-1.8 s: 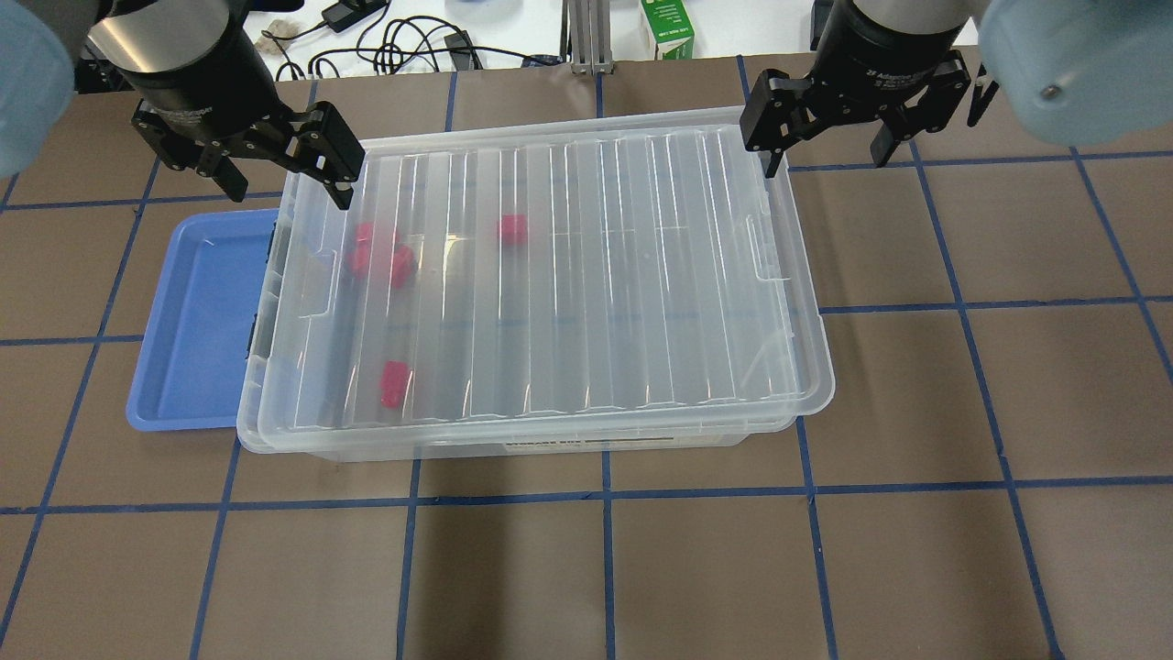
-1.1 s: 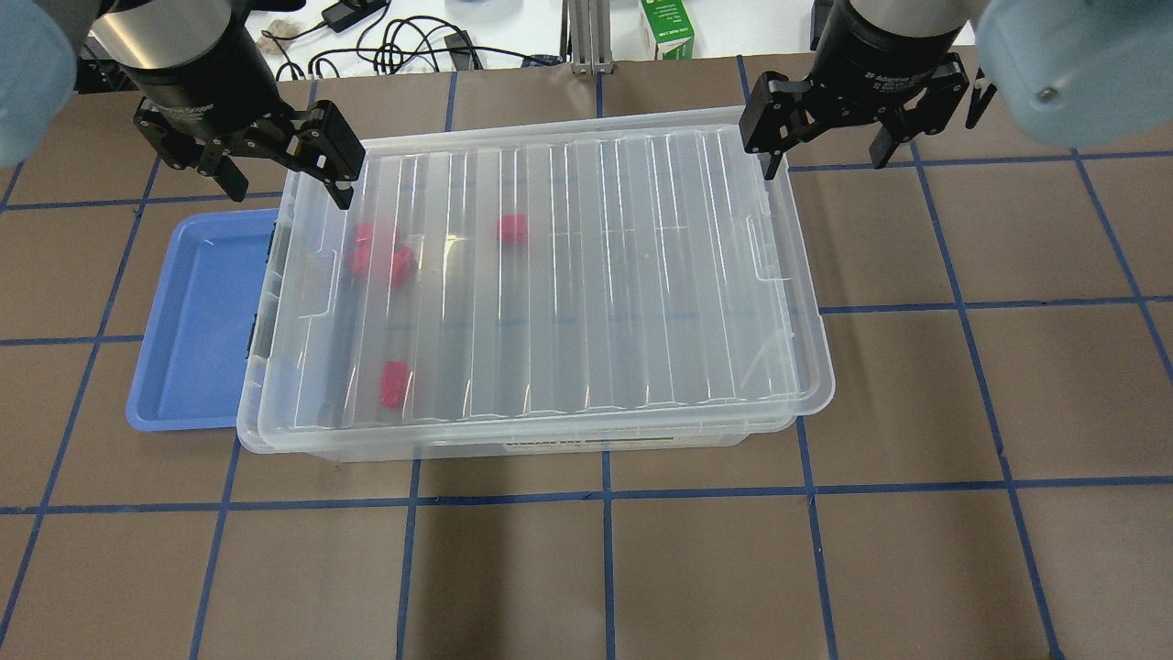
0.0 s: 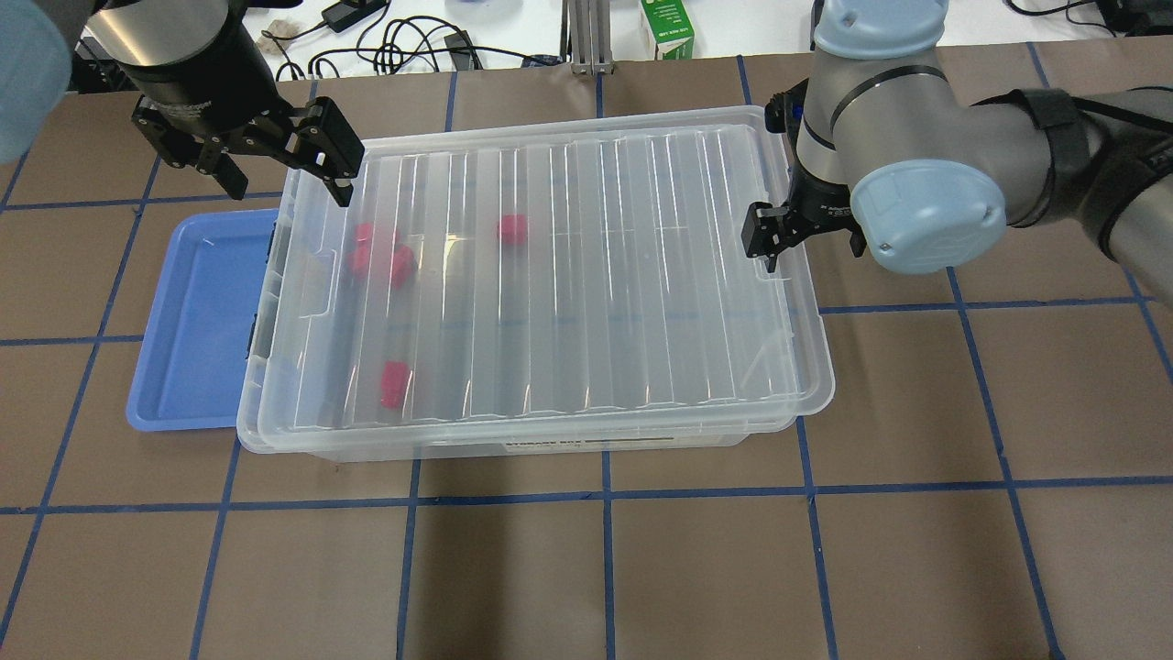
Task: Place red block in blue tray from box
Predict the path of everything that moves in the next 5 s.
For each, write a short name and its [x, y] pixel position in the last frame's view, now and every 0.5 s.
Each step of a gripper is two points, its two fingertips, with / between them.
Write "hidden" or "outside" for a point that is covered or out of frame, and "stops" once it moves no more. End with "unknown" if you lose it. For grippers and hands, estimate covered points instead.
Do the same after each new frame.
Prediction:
clear plastic box lid: [541, 273] [609, 269] [677, 265] [731, 262] stops
robot's left gripper: [249, 194]/[346, 200] [249, 194]/[345, 200] [251, 195]/[347, 201] [251, 196]/[347, 202] [265, 213]/[357, 219] [303, 259]/[385, 264] [330, 310]/[405, 311] [345, 351]/[416, 346] [350, 371]/[419, 366] [359, 382]/[426, 377] [369, 387]/[432, 382]
robot's right gripper: [770, 269]/[849, 254] [823, 261]/[904, 242] [952, 247]/[1039, 233] [985, 238]/[1074, 226] [908, 153]/[1005, 143] [799, 131]/[899, 125] [783, 128]/[882, 126] stops

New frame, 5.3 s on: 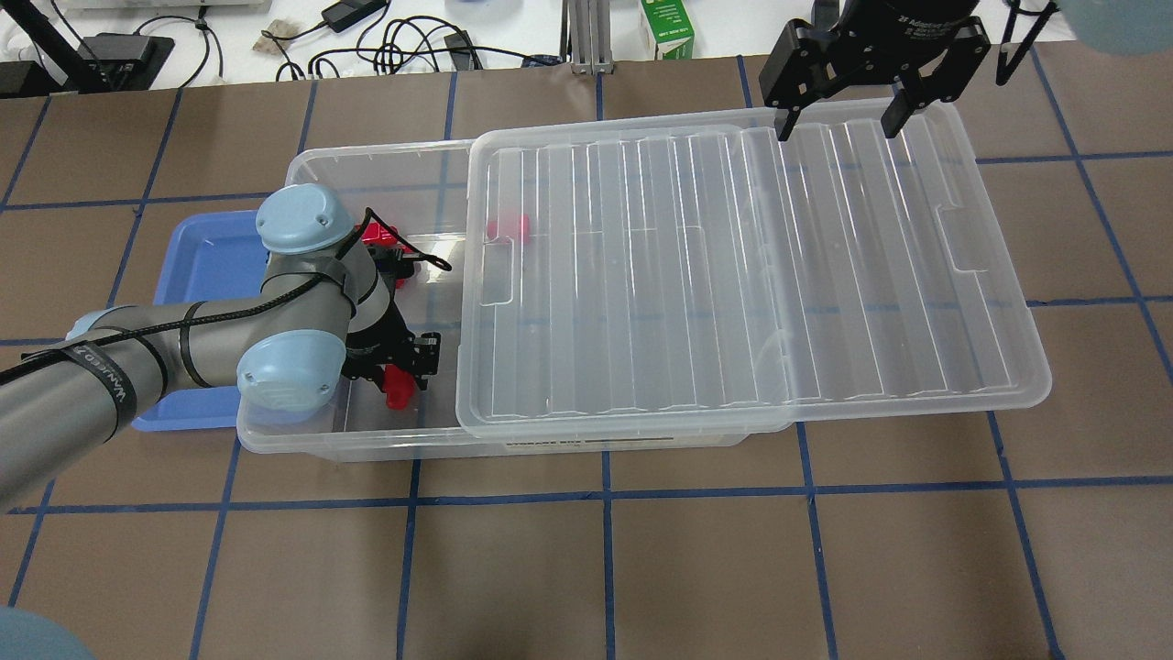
clear plastic box lid: [731, 262] [731, 262] [731, 262] [731, 262] [731, 262] [731, 262] [731, 262] [731, 262] [731, 262] [706, 262] [620, 269]
red block: [398, 383] [395, 360] [367, 297] [299, 244] [223, 252] [204, 299] [218, 318] [225, 322] stops
robot's left gripper: [383, 387]/[425, 384] [388, 362]/[412, 360] [355, 290]/[383, 288] [287, 245]/[317, 244] [186, 267]/[212, 267] [198, 303]/[220, 304] [211, 321]/[231, 321] [191, 300]/[234, 302] [192, 211]/[263, 214] [265, 175]/[356, 181] [275, 179]/[369, 187]
robot's right gripper: [783, 133]/[882, 131] [783, 133]/[882, 131] [783, 134]/[882, 132] [785, 134]/[884, 131] [791, 133]/[890, 131] [882, 126]/[978, 122] [1044, 165]/[1133, 160] [1057, 237]/[1138, 232] [1033, 270]/[1110, 265] [982, 271]/[1056, 266] [888, 261]/[961, 257]

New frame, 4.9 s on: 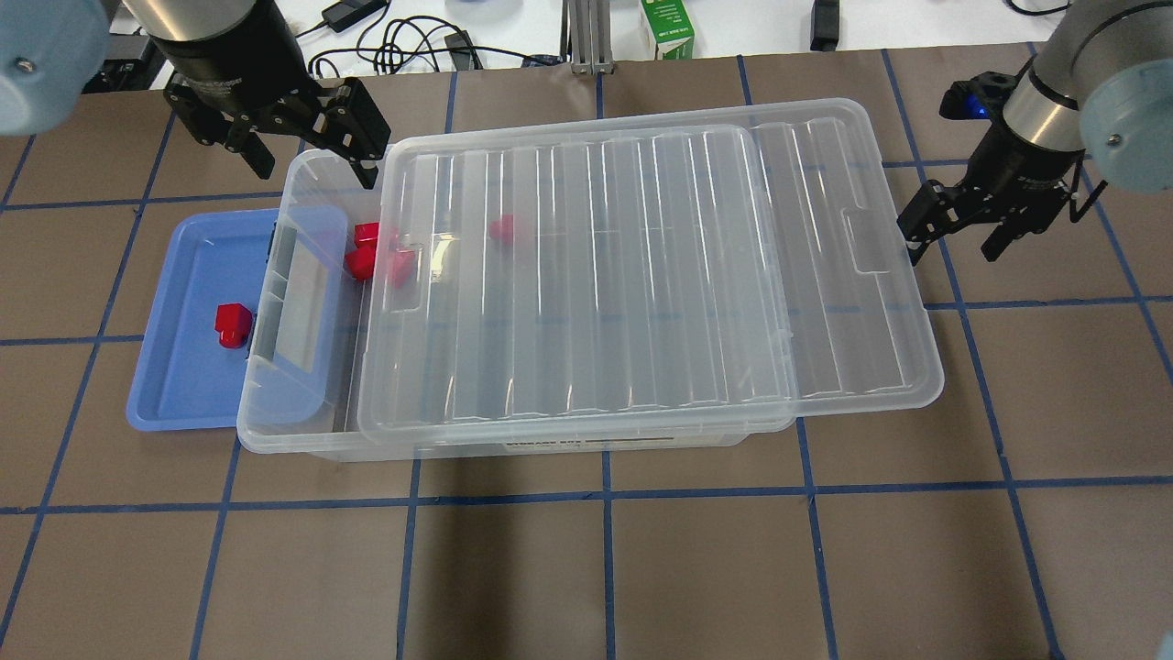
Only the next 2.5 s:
clear plastic box lid: [634, 268] [562, 273] [537, 273] stops
robot's right gripper: [906, 262]/[979, 258] [826, 261]/[901, 257] [802, 250]/[878, 245] [803, 173]/[892, 167] [785, 148]/[891, 139] [784, 158]/[891, 148]

